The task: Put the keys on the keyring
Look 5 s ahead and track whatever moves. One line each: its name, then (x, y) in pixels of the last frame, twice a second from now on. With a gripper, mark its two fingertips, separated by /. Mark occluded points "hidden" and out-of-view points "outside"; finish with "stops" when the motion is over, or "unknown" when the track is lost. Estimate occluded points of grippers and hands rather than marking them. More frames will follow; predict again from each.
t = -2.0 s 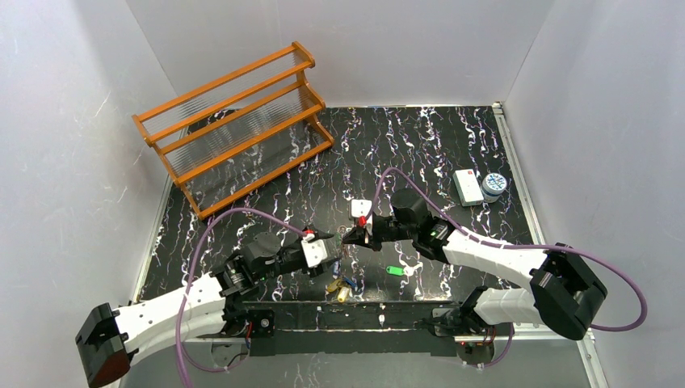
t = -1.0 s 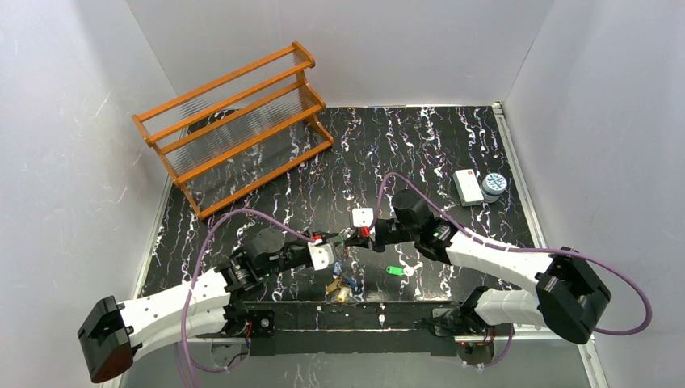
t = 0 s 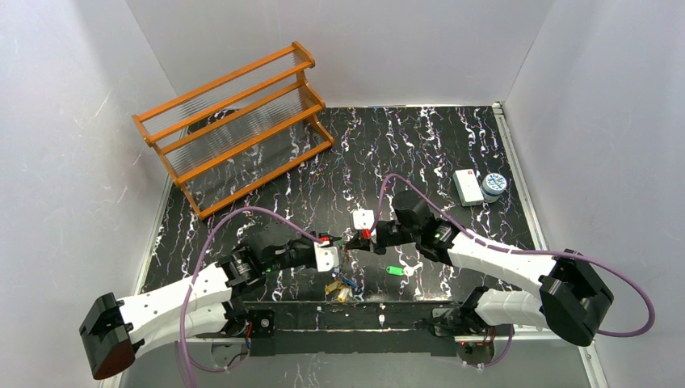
robot's right gripper: (345, 246)/(345, 246) (345, 246)/(345, 246) (349, 250)/(350, 232) (349, 243)/(350, 239) (343, 252)/(343, 241) (340, 251)/(340, 244) (338, 247)/(338, 247) (341, 245)/(341, 245) (336, 247)/(336, 247) stops

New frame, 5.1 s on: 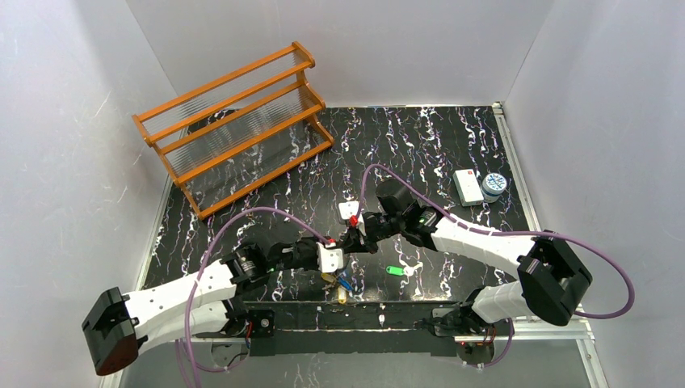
robot's left gripper: (338, 242)/(338, 250) (335, 244)/(335, 246) (336, 244)/(337, 247) (325, 231)/(333, 245) (303, 229)/(323, 246) (295, 230)/(315, 238) (299, 231)/(314, 236) (302, 232)/(318, 238) (305, 235)/(319, 241) (311, 235)/(320, 239) (317, 232)/(321, 234)
robot's right gripper: (337, 252)/(337, 252) (337, 252)/(337, 252) (339, 252)/(338, 236) (342, 247)/(342, 230) (339, 250)/(340, 237) (330, 243)/(330, 235) (322, 238)/(322, 233) (322, 238)/(323, 234) (323, 238)/(324, 235) (324, 237)/(324, 235) (327, 233)/(327, 232)

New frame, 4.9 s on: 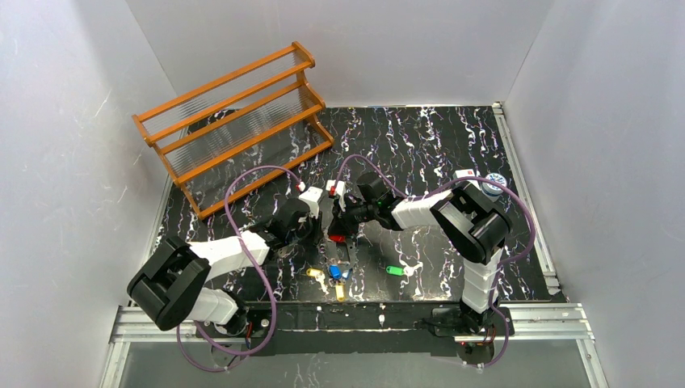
robot's right gripper: (327, 233)/(327, 232) (327, 233)/(327, 232) (326, 235)/(326, 231) (325, 231)/(326, 224) (330, 234)/(330, 227) (333, 230)/(333, 229) (337, 231)/(338, 222) (334, 235)/(334, 235) (335, 243)/(335, 240) (335, 243)/(335, 237) (338, 240)/(337, 232)

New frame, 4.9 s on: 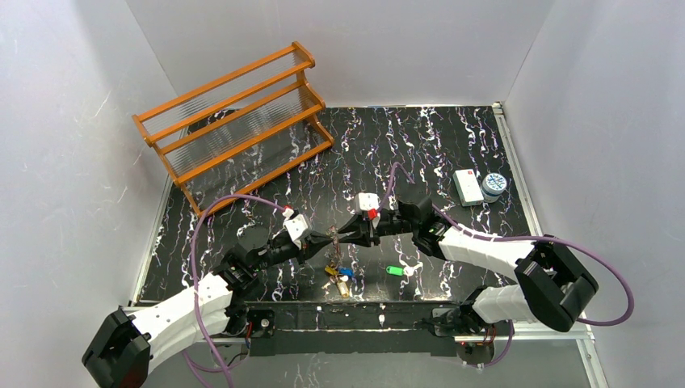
metal keyring with colored tagged keys: (338, 264) (338, 265) (338, 265) (338, 266) (338, 266) (337, 266) (338, 266) (338, 264) (343, 268) (347, 273) (347, 275)
robot's left gripper: (330, 236)/(331, 238) (331, 236)/(332, 238) (331, 236)/(332, 238) (330, 236)/(331, 238) (330, 236)/(331, 238) (330, 236)/(331, 238) (326, 230)/(332, 241) (312, 218)/(324, 231) (322, 232)/(327, 245) (329, 241)/(331, 251) (334, 245)/(335, 252)
robot's right gripper: (338, 240)/(337, 232) (337, 240)/(337, 236) (337, 241)/(337, 241) (336, 243)/(336, 241) (335, 242)/(334, 234) (333, 240)/(333, 240) (332, 240)/(332, 240) (333, 232)/(333, 232) (337, 239)/(337, 239) (340, 248)/(340, 248) (337, 252)/(337, 252)

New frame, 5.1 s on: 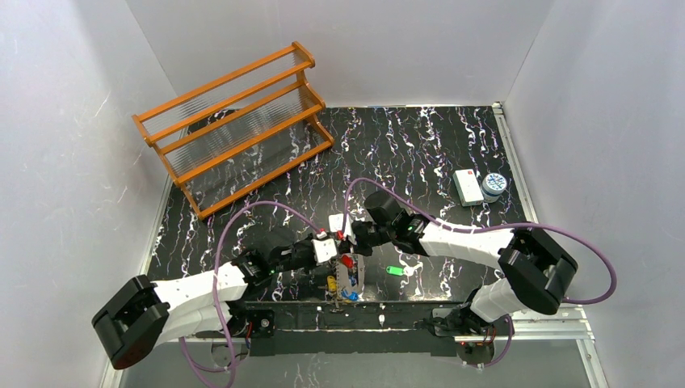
robot's right gripper: (337, 252)/(337, 252) (339, 255)/(339, 243) (340, 247)/(341, 238) (346, 249)/(347, 240) (342, 250)/(342, 247) (344, 250)/(344, 250) (341, 253)/(342, 248) (348, 258)/(348, 251) (344, 260)/(343, 252) stops

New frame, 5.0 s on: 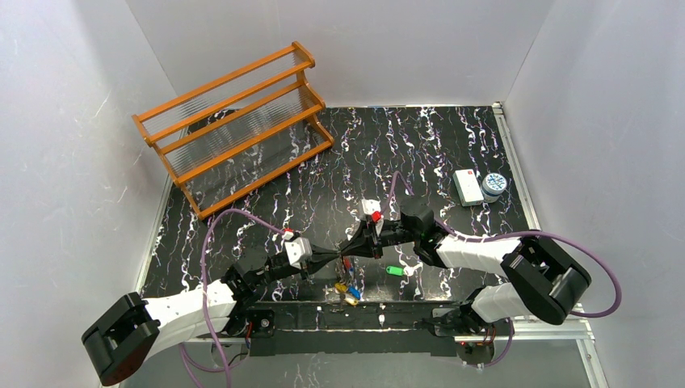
robot's left gripper: (338, 250)/(339, 253) (332, 241)/(336, 252) (327, 236)/(331, 247) (331, 245)/(333, 256) (335, 251)/(337, 258) stops

